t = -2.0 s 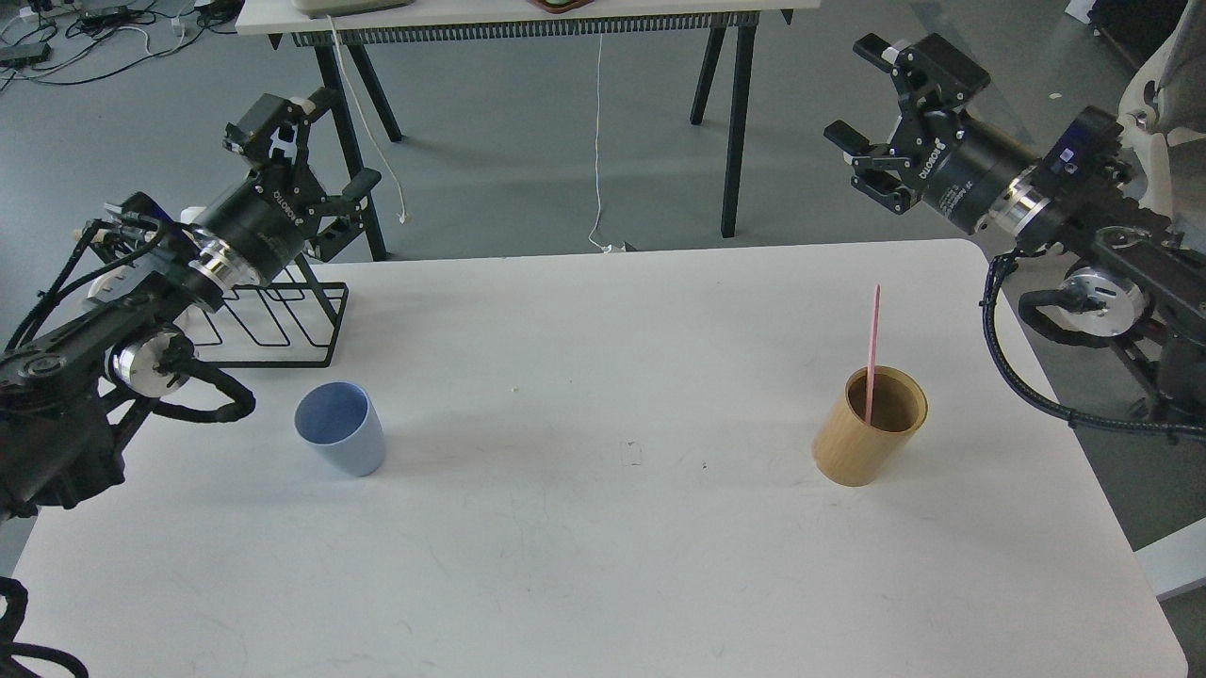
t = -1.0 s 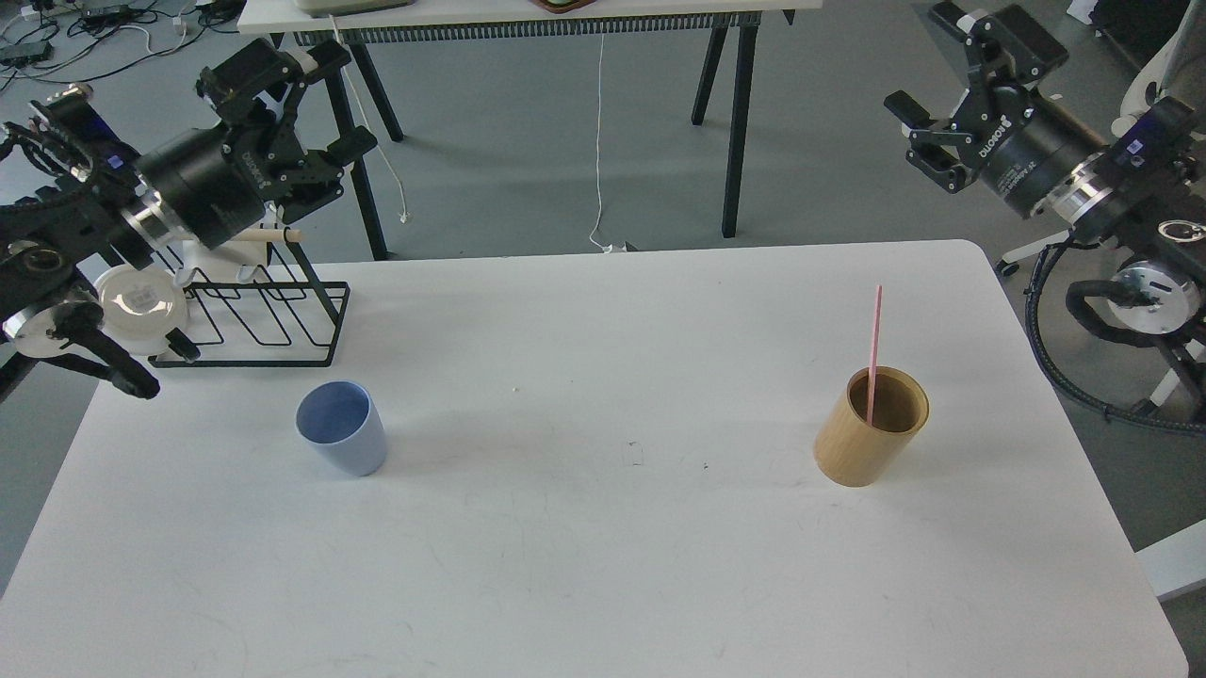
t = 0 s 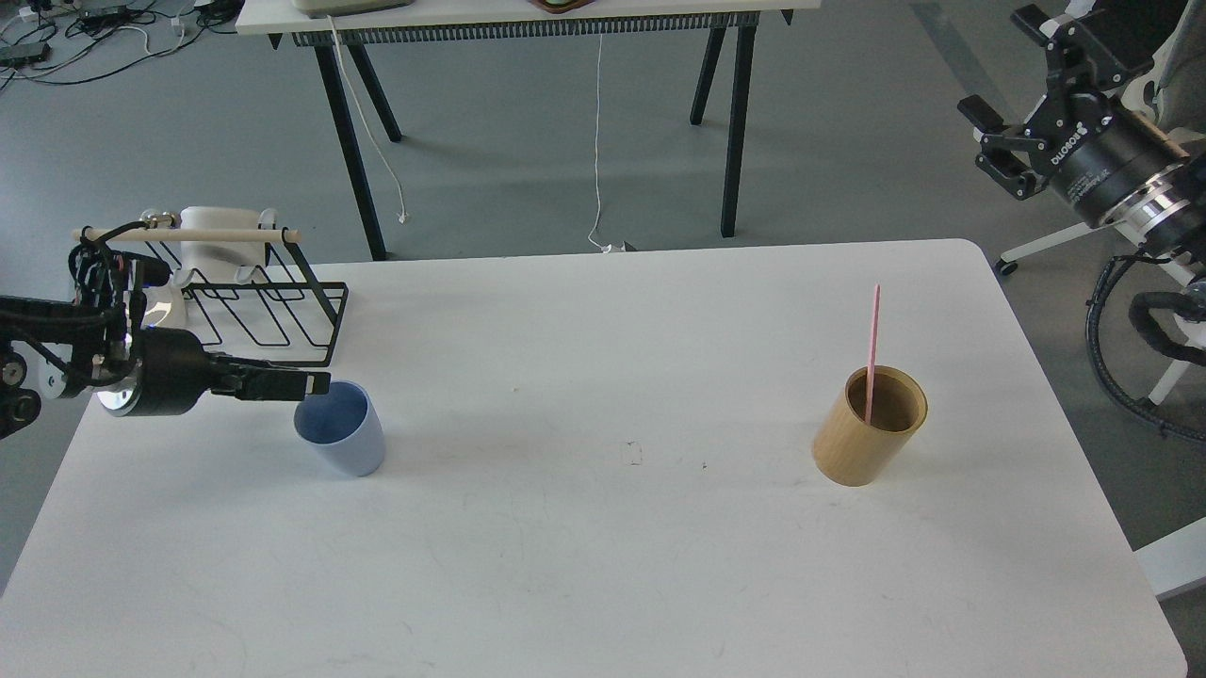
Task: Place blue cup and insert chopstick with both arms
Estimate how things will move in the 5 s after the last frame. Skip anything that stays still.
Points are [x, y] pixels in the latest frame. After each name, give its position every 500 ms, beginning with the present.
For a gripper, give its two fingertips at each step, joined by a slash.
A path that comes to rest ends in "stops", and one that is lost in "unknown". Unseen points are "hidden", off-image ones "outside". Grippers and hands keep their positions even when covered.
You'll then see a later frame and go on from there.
blue cup: [341, 429] [341, 429] [341, 429] [409, 403] [504, 367] [585, 365] [617, 380] [596, 369] [617, 399] [618, 411] [630, 416]
robot's left gripper: [320, 381]/[263, 372] [315, 402]/[261, 395] [315, 415]/[282, 410] [302, 419]/[297, 418] [393, 340]/[390, 339] [562, 344]/[559, 342] [607, 364]/[604, 361] [577, 345]/[573, 341] [604, 371]/[599, 366] [601, 391]/[592, 383] [648, 385]/[614, 361]
robot's right gripper: [1015, 1]/[963, 86] [1020, 6]/[968, 90] [1029, 5]/[976, 89] [1028, 10]/[975, 94] outside/[1084, 50] outside outside outside outside outside outside

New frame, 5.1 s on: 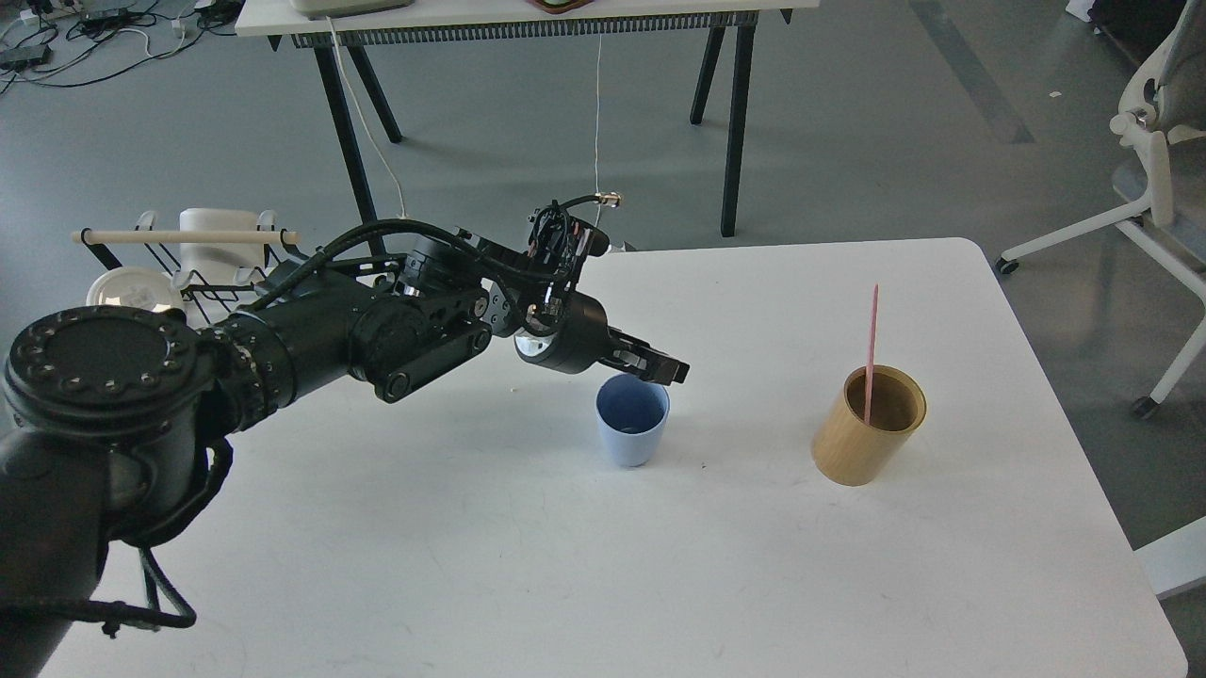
pink chopstick: [871, 373] [871, 373] [871, 373] [871, 373] [871, 373] [871, 373] [884, 315] [890, 253] [707, 216] [631, 288] [626, 352]
robot's left gripper: [673, 380]/[630, 359] [617, 188]/[596, 230] [486, 85]/[505, 148] [490, 104]/[509, 166] [482, 119]/[501, 180] [483, 121]/[502, 181] [483, 121]/[502, 181] [480, 128]/[499, 189] [420, 205]/[436, 262] [416, 219]/[431, 275] [419, 222]/[434, 279]
robot's right gripper: outside [1117, 78]/[1093, 153] [935, 283]/[983, 283] [873, 327]/[910, 320] [855, 332]/[873, 328] [860, 328]/[866, 327] [870, 313]/[873, 312] [907, 170]/[908, 170] [708, 156]/[708, 156] [626, 230]/[626, 230] [612, 269]/[645, 253]

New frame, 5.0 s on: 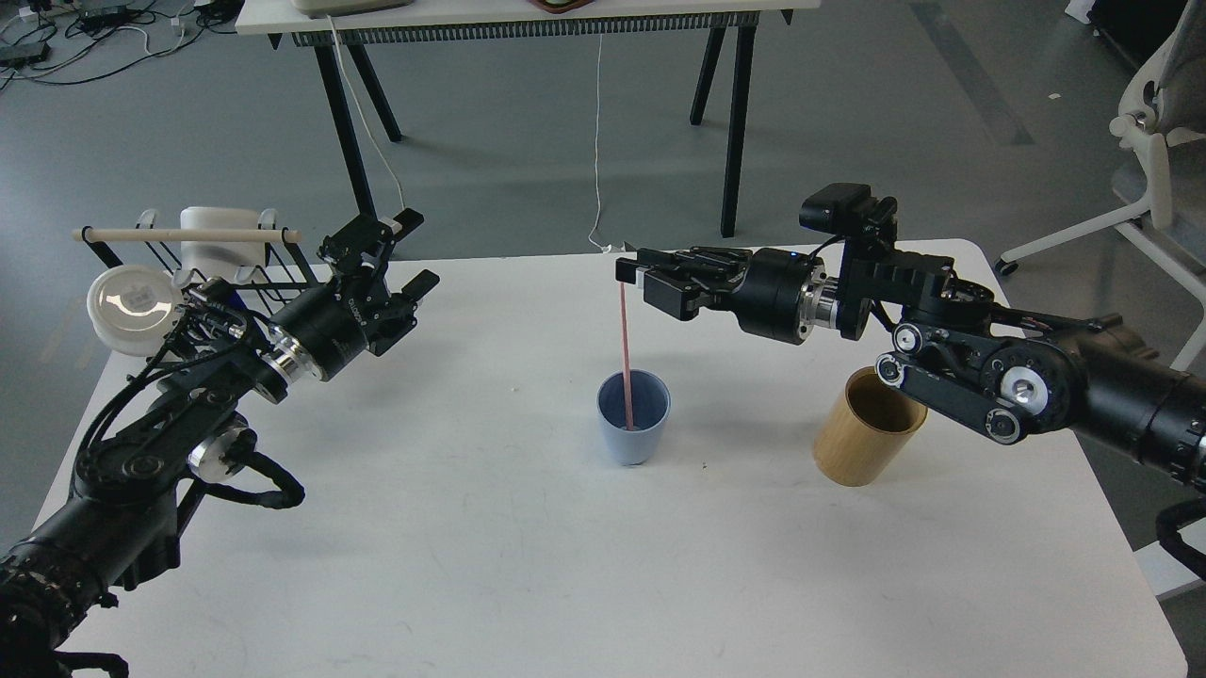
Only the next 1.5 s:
robot's left gripper: [419, 222]/[434, 279] [422, 219]/[438, 276] [388, 198]/[413, 257] [366, 195]/[394, 255]
robot's right gripper: [611, 269]/[645, 253] [681, 85]/[712, 117] [887, 103]/[835, 181] [885, 133]/[833, 208]

